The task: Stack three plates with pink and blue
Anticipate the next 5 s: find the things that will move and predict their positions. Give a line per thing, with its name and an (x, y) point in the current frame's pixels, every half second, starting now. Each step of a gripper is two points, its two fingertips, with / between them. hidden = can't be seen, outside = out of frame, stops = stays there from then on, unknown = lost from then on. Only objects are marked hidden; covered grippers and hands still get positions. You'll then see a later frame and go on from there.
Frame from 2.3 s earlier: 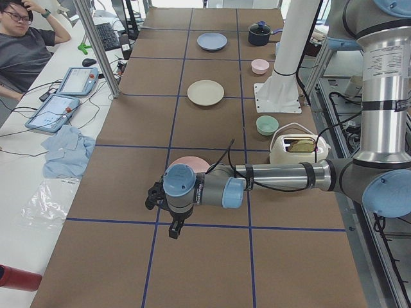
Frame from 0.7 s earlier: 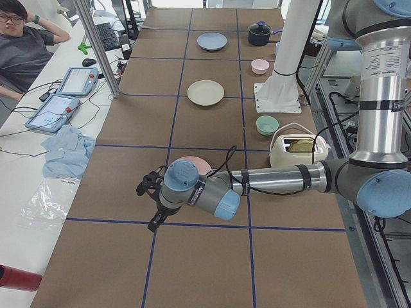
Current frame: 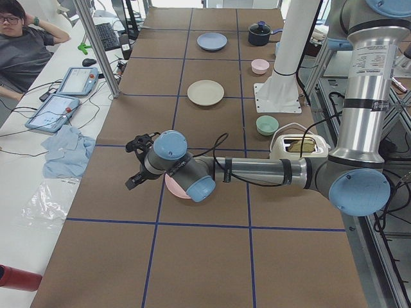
pink plate: (189, 176) (189, 176) (189, 176) (189, 174) (189, 161) (189, 147) (191, 131) (196, 109) (200, 87) (204, 87) (205, 91)
robot's left gripper: (133, 186)/(153, 174) (158, 197)/(172, 182) (173, 204)/(183, 188) (179, 201)/(186, 187) (182, 192)/(183, 190) (181, 177)/(182, 177) (176, 141)/(176, 140) (181, 111)/(181, 110) (195, 98)/(195, 98) (201, 100)/(202, 99) (203, 103)/(203, 102)

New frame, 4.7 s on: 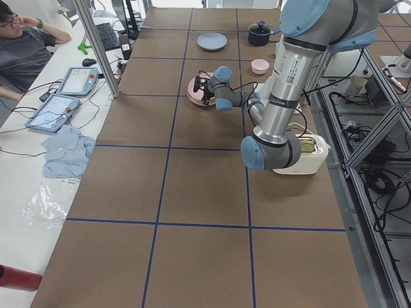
blue plate: (212, 41) (212, 41) (212, 41) (212, 41) (212, 41) (212, 41) (212, 41) (212, 42) (205, 44) (201, 51) (201, 63)
robot's left gripper: (202, 101)/(202, 100) (203, 105)/(203, 101) (194, 104)/(199, 92) (172, 108)/(183, 98) (154, 130)/(169, 121) (153, 134)/(169, 125) stops
robot's right gripper: (202, 6)/(201, 1) (202, 6)/(200, 1) (202, 7)/(200, 3) (203, 13)/(202, 9) (208, 26)/(208, 22) (210, 32)/(210, 28) (212, 36)/(212, 33) (213, 36)/(213, 35) (207, 37)/(207, 37) (194, 39)/(194, 39) (194, 49)/(194, 49)

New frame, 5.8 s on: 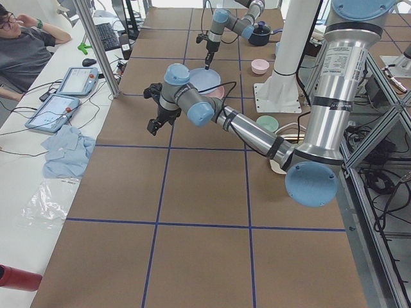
blue plate: (202, 81) (203, 84) (205, 88) stops
robot's left gripper: (154, 134)/(170, 125) (154, 134)/(170, 125) (154, 135)/(170, 125) (158, 143)/(173, 132) (157, 173)/(171, 159) (169, 197)/(179, 179) (173, 222)/(180, 199) (169, 228)/(175, 204) (167, 229)/(173, 205) (168, 231)/(174, 207) (169, 232)/(175, 208)
robot's right gripper: (205, 69)/(205, 69) (208, 74)/(208, 74) (205, 77)/(207, 74) (192, 61)/(195, 56) (180, 31)/(181, 25) (182, 13)/(180, 8) (197, 7)/(196, 3) (204, 8)/(203, 3) (203, 5)/outside (205, 6)/(205, 1) (206, 7)/(206, 2)

